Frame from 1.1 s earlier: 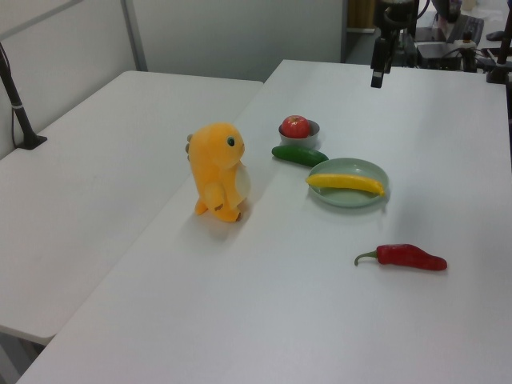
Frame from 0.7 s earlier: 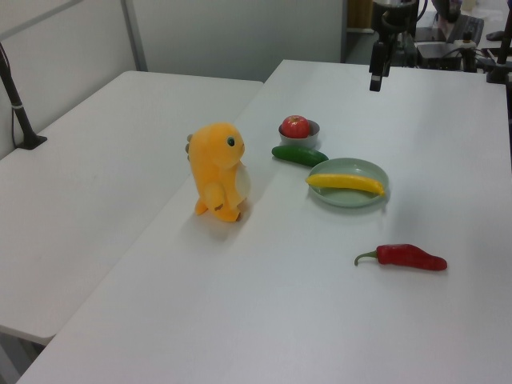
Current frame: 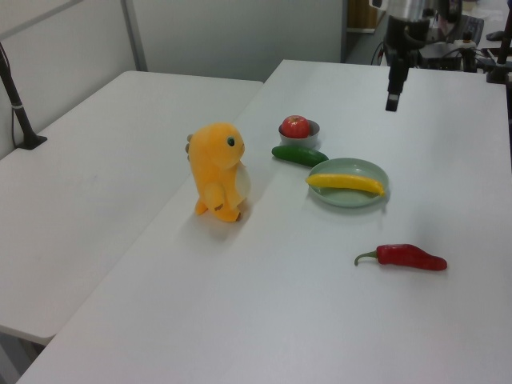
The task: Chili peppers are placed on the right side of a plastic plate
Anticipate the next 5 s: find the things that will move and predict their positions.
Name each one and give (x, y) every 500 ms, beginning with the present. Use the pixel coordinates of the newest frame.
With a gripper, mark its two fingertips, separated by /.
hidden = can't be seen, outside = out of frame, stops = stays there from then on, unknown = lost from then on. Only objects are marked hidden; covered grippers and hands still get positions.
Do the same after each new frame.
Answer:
red chili pepper: (406, 257) (406, 257) (406, 257) (406, 257) (406, 257) (406, 256) (402, 252) (375, 205) (370, 162) (371, 139) (370, 137)
gripper: (393, 96)/(390, 110) (406, 130)/(402, 147) (406, 173)/(404, 193) (408, 210)/(408, 233) (406, 232)/(408, 258) (406, 246)/(409, 265) (402, 250)/(404, 262) (376, 204)/(374, 213) (370, 164)/(366, 172) (371, 134)/(366, 140) (374, 139)/(370, 146)

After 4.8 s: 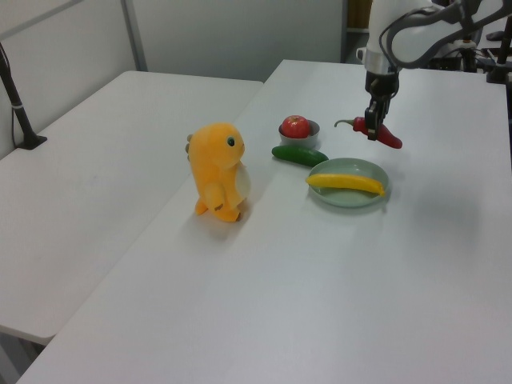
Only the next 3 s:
red chili pepper: (374, 131) (366, 144) (364, 152) stops
gripper: (376, 133)/(372, 139) (369, 145)/(365, 151) (370, 140)/(362, 154) (367, 122)/(358, 138) (371, 97)/(360, 112) (385, 75)/(376, 91) (379, 64)/(369, 78)

